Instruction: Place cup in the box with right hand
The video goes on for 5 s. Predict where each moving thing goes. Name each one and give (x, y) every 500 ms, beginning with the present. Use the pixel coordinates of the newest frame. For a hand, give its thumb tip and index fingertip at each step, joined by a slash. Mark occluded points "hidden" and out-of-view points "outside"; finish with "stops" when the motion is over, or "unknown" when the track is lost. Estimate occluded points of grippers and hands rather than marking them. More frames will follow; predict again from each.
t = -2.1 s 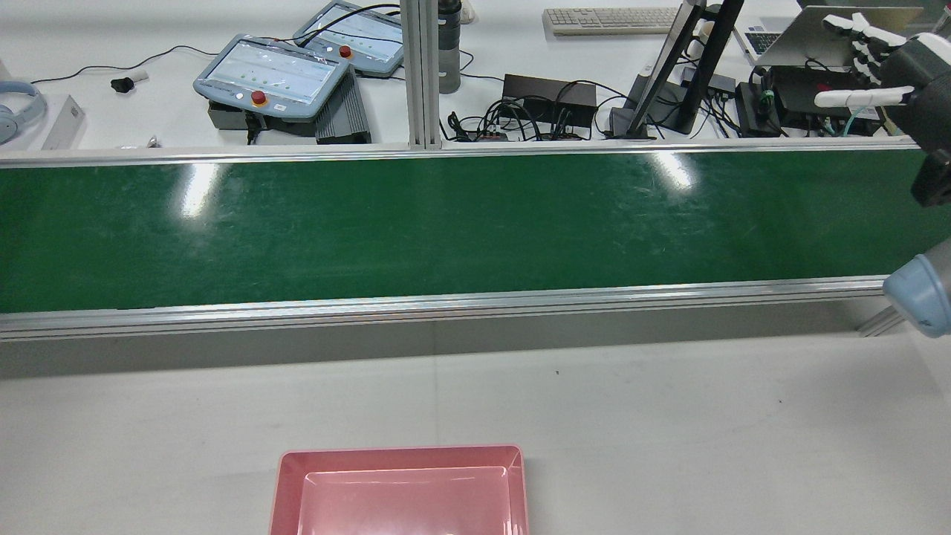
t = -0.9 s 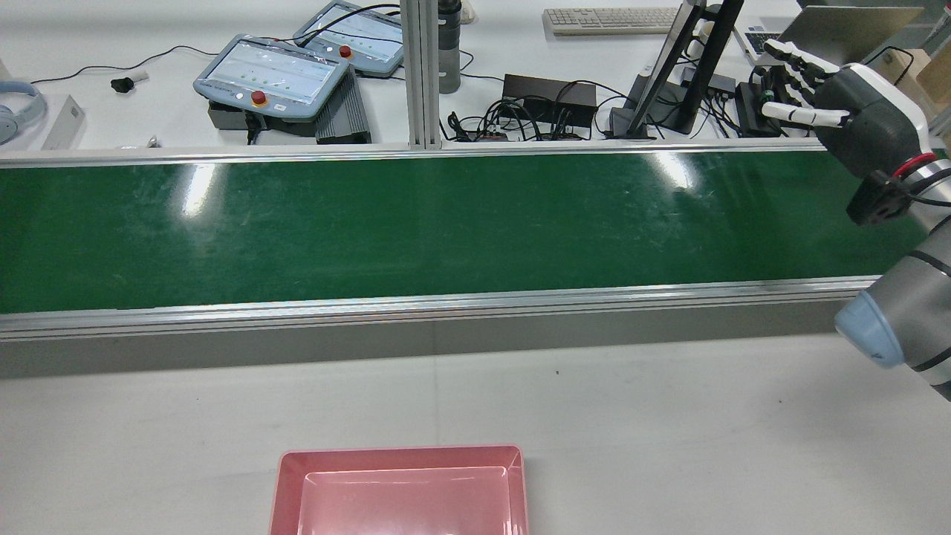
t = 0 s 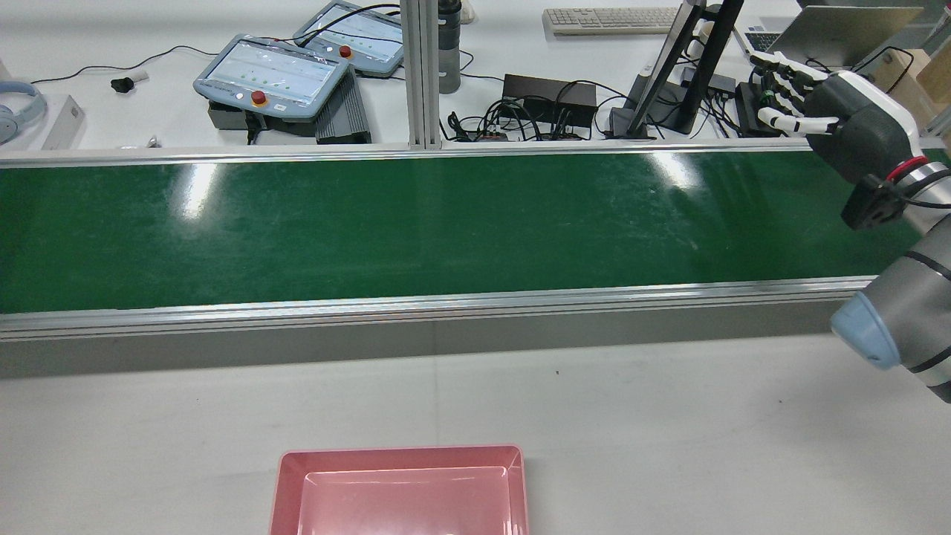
right robot hand: (759, 113)/(750, 56) (752, 139)/(753, 55) (756, 124)/(754, 50) (760, 119)/(756, 47) (766, 125)/(759, 44) (767, 130)/(760, 43) (766, 134)/(760, 43) (771, 137)/(762, 42) (775, 135)/(765, 42) (779, 131)/(769, 43) (783, 127)/(772, 44)

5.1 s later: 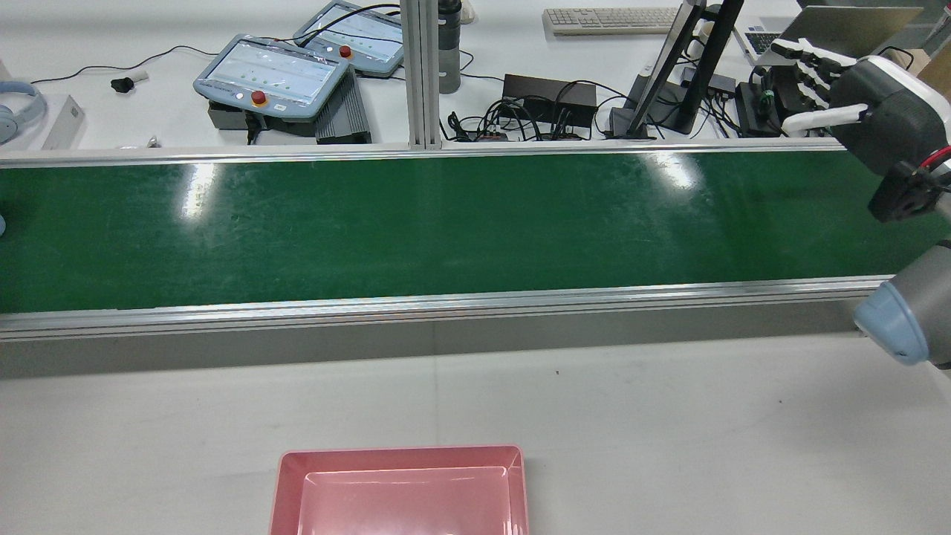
blue plastic cup: (2, 224) (6, 218) (10, 211) (16, 205) (27, 203) (39, 201) (54, 200) (70, 198) (88, 198) (106, 198) (124, 197)
right robot hand: (783, 126)/(773, 45) (783, 129)/(770, 47) (783, 133)/(767, 50) (782, 135)/(763, 53) (773, 136)/(753, 58) (765, 137)/(743, 63) (768, 132)/(744, 58) (773, 131)/(748, 58) (779, 135)/(753, 63) (780, 144)/(753, 70) (773, 142)/(749, 64)

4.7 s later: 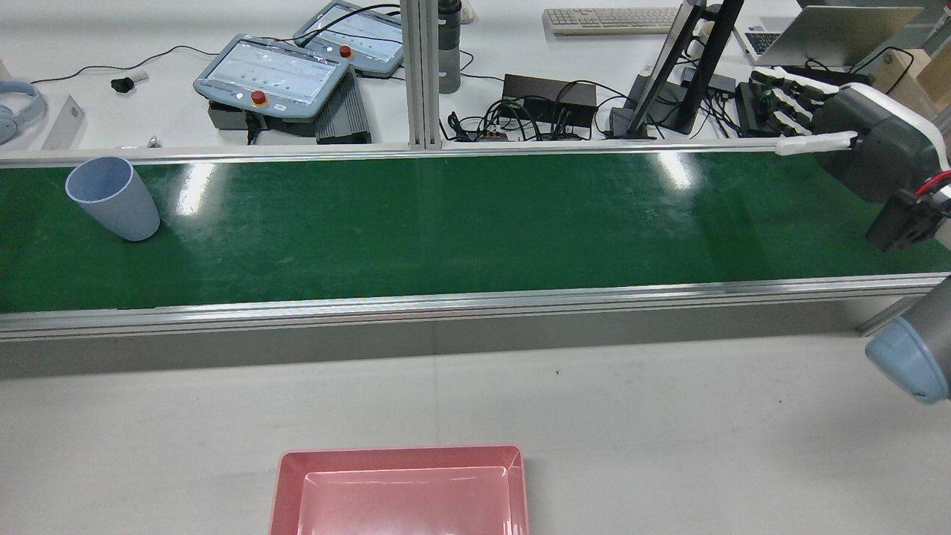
blue plastic cup: (113, 198) (132, 196) (149, 196) (167, 195) (184, 195) (203, 193) (221, 193) (238, 193) (256, 192) (273, 192) (291, 192)
right robot hand: (777, 147)/(750, 73) (770, 141)/(749, 59) (754, 152)/(740, 57) (735, 144)/(717, 57) (718, 147)/(695, 61) (701, 146)/(683, 67) (697, 154)/(674, 70) (687, 160)/(664, 76) stops

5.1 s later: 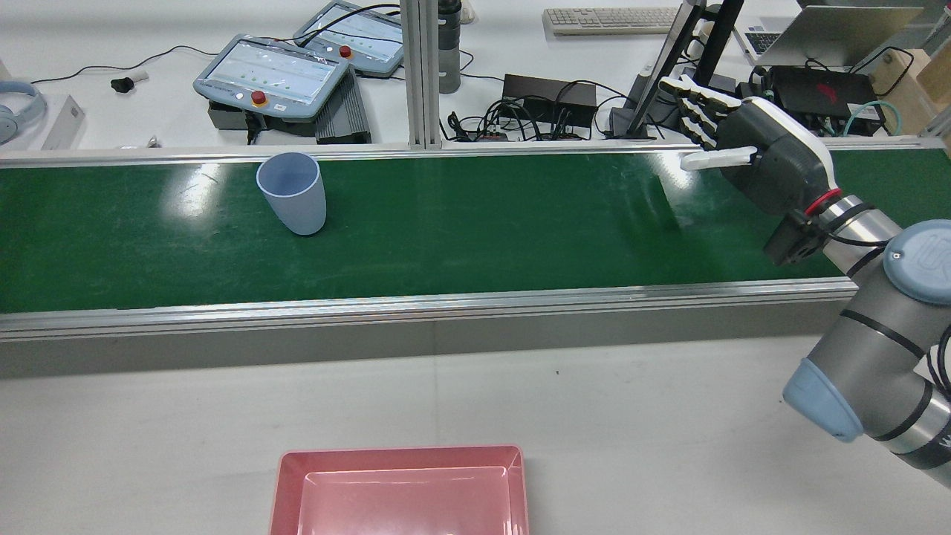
blue plastic cup: (293, 192) (310, 190) (327, 190) (343, 190) (360, 189) (378, 188) (396, 188) (413, 187) (429, 187) (446, 187) (463, 187)
right robot hand: (682, 163)/(660, 82) (684, 167)/(658, 85) (687, 173)/(658, 85) (688, 175)/(658, 86) (691, 173)/(658, 85) (690, 172)/(658, 86) (686, 172)/(656, 88) (681, 172)/(655, 90) (676, 173)/(650, 93) (671, 174)/(646, 96) (666, 176)/(644, 98)

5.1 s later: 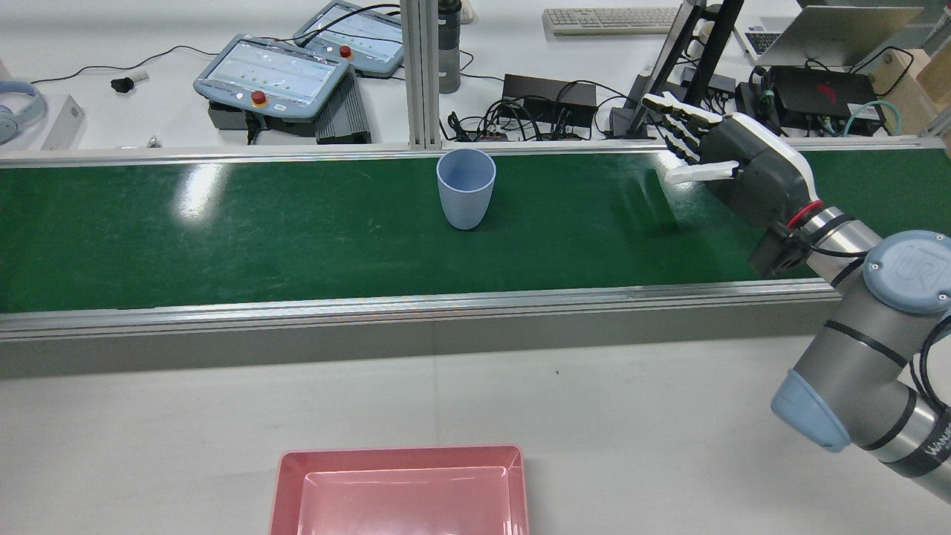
blue plastic cup: (465, 187) (482, 186) (500, 186) (516, 185) (531, 184) (548, 184) (563, 184) (578, 183) (594, 183) (609, 183) (624, 181)
right robot hand: (666, 177)/(643, 98) (663, 186)/(647, 99) (658, 195)/(648, 101) (641, 202)/(632, 109) (633, 211)/(621, 114) (625, 211)/(613, 116) (616, 217)/(604, 121) (608, 219)/(597, 125) (607, 222)/(594, 128) (602, 219)/(593, 129) (608, 207)/(599, 129)

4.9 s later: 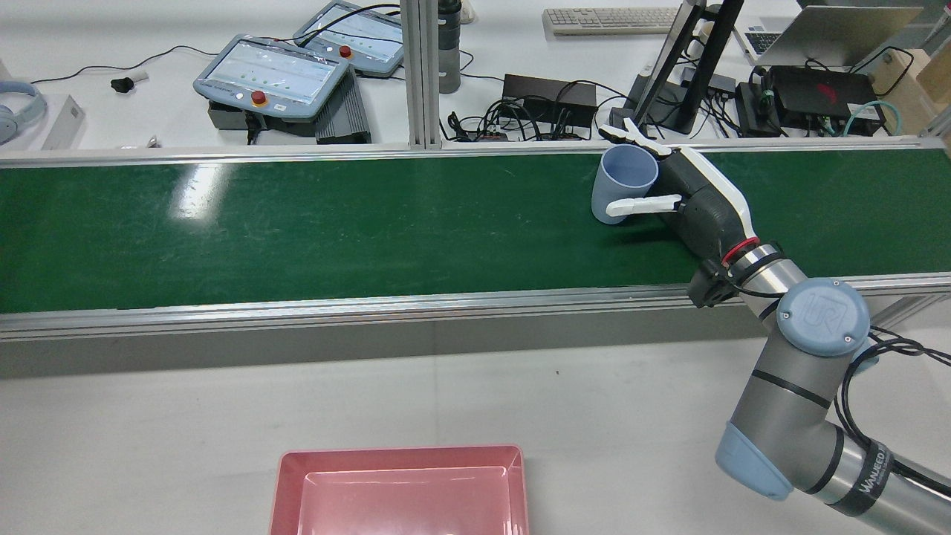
blue plastic cup: (623, 181) (634, 176) (645, 161) (649, 132) (585, 206) (487, 390) (462, 462) (457, 473) (447, 516) hidden hidden
right robot hand: (608, 210)/(599, 129) (607, 186)/(602, 131) (614, 168)/(603, 122) (613, 148)/(600, 92) (551, 243)/(524, 177) (465, 436)/(422, 370) (444, 507)/(396, 434) (436, 522)/(392, 434) (448, 532)/(390, 431) (450, 492)/(398, 382) (481, 346)/(442, 222)

